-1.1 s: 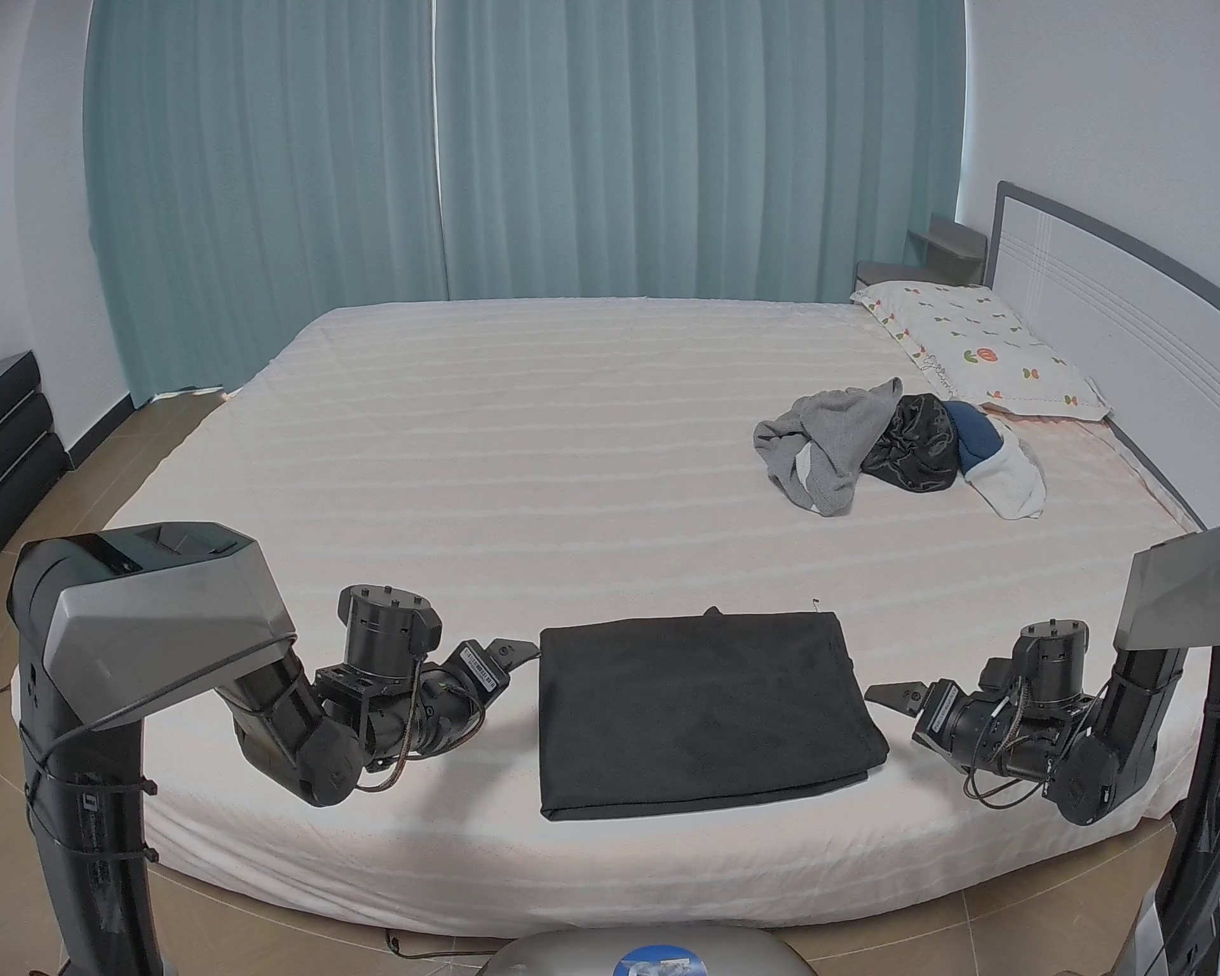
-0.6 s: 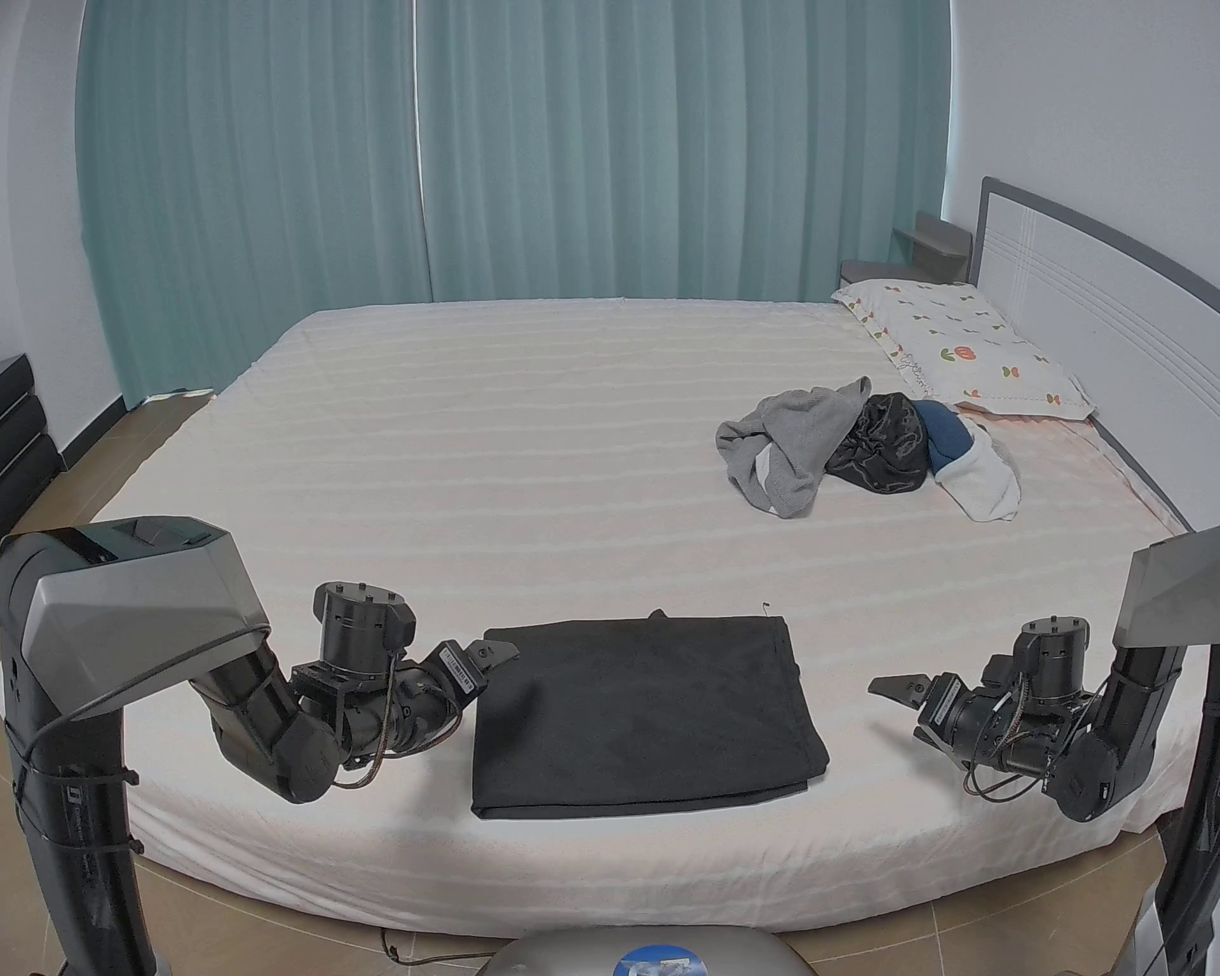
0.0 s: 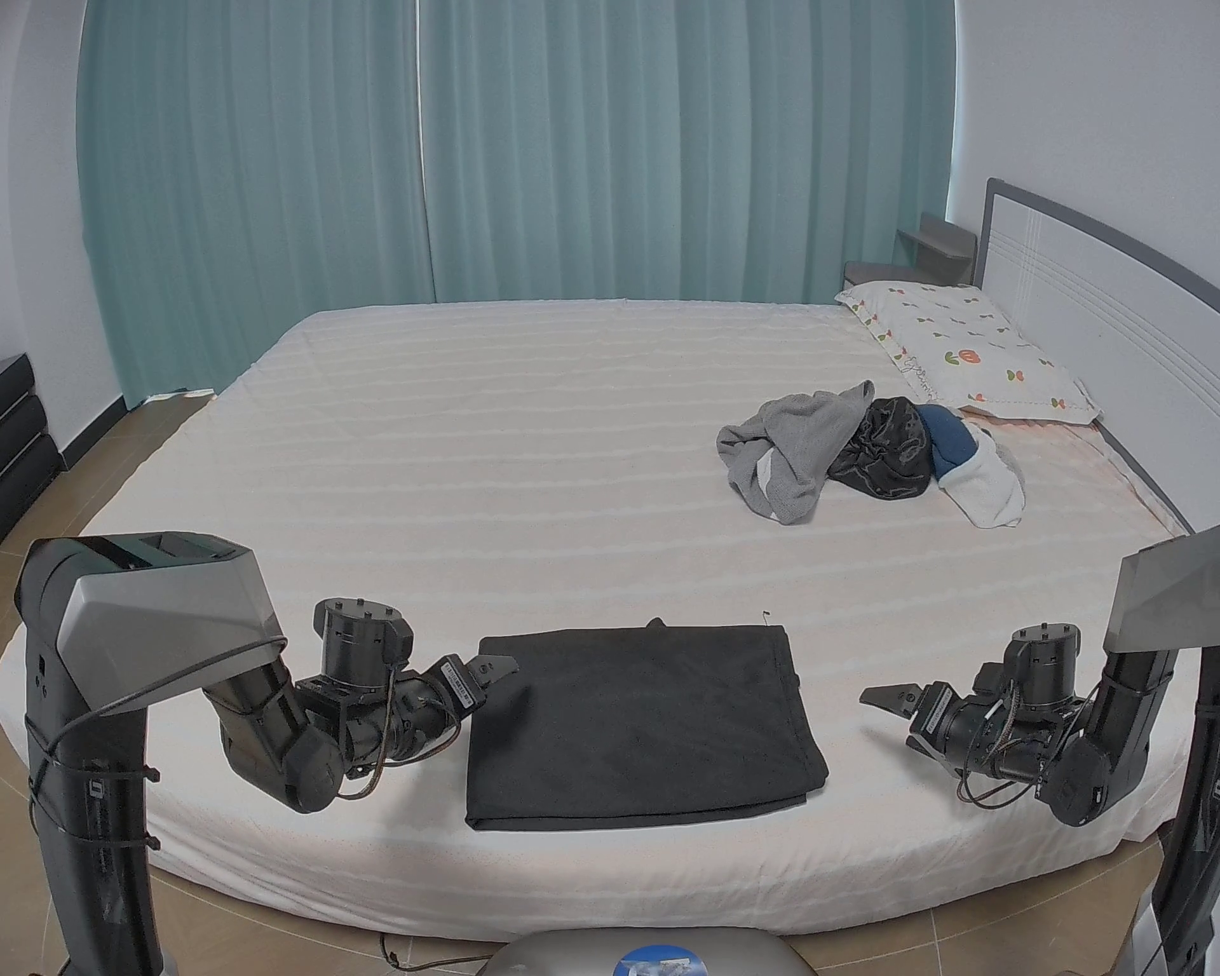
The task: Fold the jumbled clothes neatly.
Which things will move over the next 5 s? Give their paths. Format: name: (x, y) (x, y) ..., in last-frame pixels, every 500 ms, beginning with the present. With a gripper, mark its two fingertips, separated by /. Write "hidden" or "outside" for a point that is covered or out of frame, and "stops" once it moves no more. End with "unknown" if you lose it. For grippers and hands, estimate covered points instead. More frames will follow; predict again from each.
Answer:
robot's left gripper: (450, 712)/(511, 667) (464, 717)/(526, 674) (478, 724)/(536, 686) (500, 702)/(504, 699) (496, 705)/(501, 702) (490, 708)/(495, 705) (486, 708)/(490, 705) (482, 707)/(487, 704) (476, 706)/(481, 703) (477, 709)/(482, 706) (483, 725)/(488, 723)

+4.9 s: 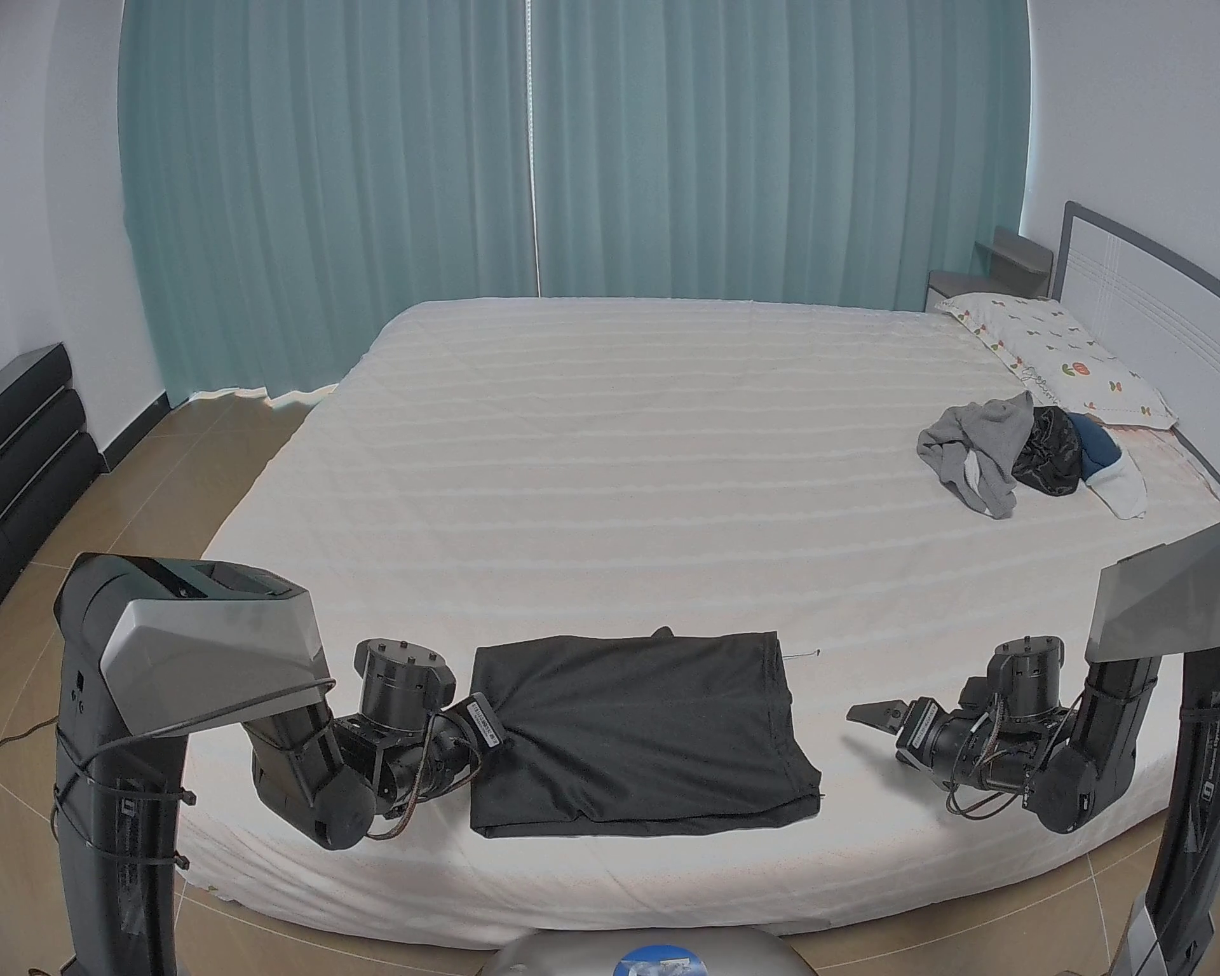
robot's left gripper: (482, 724)/(487, 721) (485, 731)/(491, 728) (452, 742)/(521, 703) (448, 730)/(511, 681) (400, 688)/(460, 631) (293, 608)/(352, 541) (132, 608)/(180, 557) (18, 673)/(58, 664) outside/(3, 720) outside outside
robot's right gripper: (854, 709)/(899, 751) (854, 707)/(899, 748) (852, 710)/(898, 751) (841, 708)/(891, 747) (855, 673)/(909, 710) (965, 626)/(1022, 645) (1060, 717)/(1117, 699) (1159, 744)/(1216, 710) (1175, 814)/outside outside (1191, 775)/outside

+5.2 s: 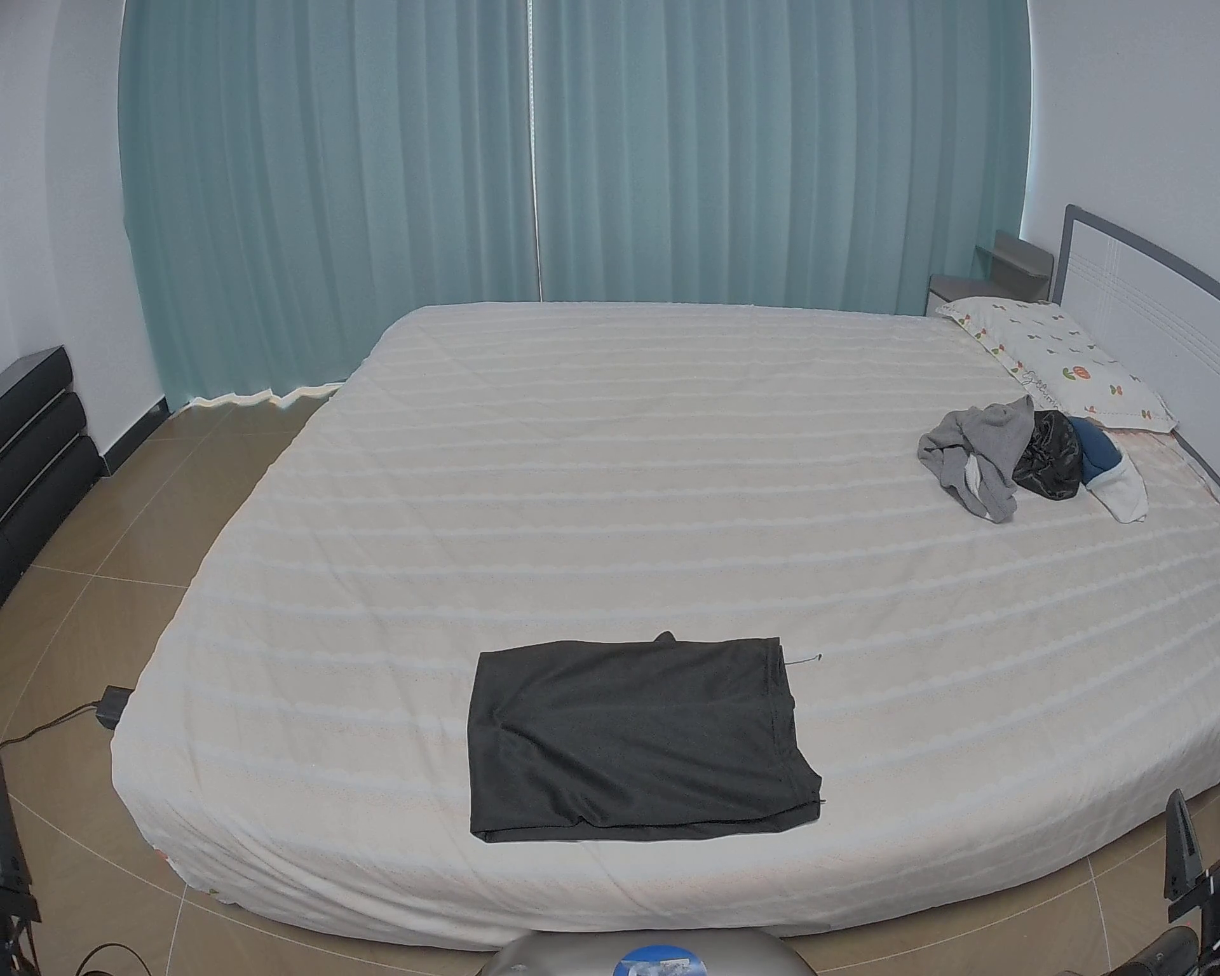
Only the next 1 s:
robot's left gripper: outside (34, 793)/(124, 842) (45, 802)/(126, 843)

